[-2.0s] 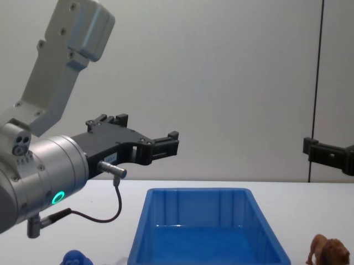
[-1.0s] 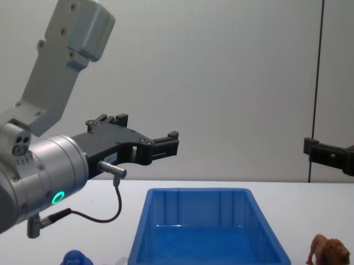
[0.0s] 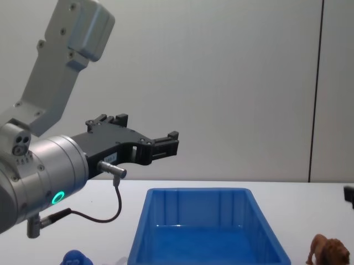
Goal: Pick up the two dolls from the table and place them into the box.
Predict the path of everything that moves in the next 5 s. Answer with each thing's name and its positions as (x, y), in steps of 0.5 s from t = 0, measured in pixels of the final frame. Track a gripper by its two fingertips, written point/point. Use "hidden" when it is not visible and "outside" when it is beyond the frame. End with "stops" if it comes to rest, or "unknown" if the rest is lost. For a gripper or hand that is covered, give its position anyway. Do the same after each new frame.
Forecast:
pink toy pig: hidden hidden hidden hidden hidden (353, 192) (325, 157) (260, 177) (194, 257) (186, 258) (186, 258)
right gripper: (348, 194)/(353, 179) outside outside outside outside outside (314, 176)/(331, 168) (258, 185)/(278, 175) (221, 210)/(254, 193) (240, 188)/(283, 170) (284, 191)/(327, 174)

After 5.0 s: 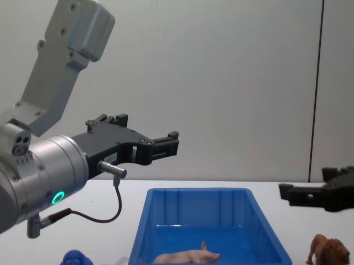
brown toy lion: (329, 253) (329, 253) (329, 253) (329, 248) (325, 225) (304, 171) (266, 191) (196, 231) (197, 238) stops
left gripper: (123, 119)/(174, 137) (123, 119)/(174, 137) (123, 119)/(174, 137) (123, 119)/(174, 137) (123, 119)/(174, 137) (123, 119)/(174, 137) (123, 119)/(174, 137) (123, 119)/(174, 137) (123, 119)/(174, 137) (123, 120)/(174, 138) (108, 137)/(160, 157)
right gripper: (284, 191)/(327, 174) (302, 225)/(343, 206) (308, 248)/(343, 230) (314, 254)/(343, 239) (316, 230)/(337, 219) (294, 174)/(316, 164) (255, 179)/(281, 167) (227, 208)/(268, 187) (251, 193)/(295, 174) (278, 184)/(319, 166) (287, 181)/(326, 163)

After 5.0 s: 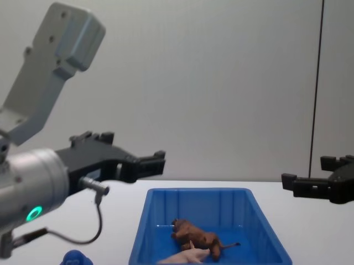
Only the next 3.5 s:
blue toy figure: (76, 263) hidden hidden hidden (76, 263) (78, 246) (106, 215) (150, 174)
left gripper: (108, 137)/(160, 157) (90, 171)/(141, 189) (72, 205)/(121, 222) (58, 235)/(104, 251) (58, 252)/(97, 264) (65, 240)/(95, 250) (95, 209)/(120, 220) (140, 167)/(164, 180)

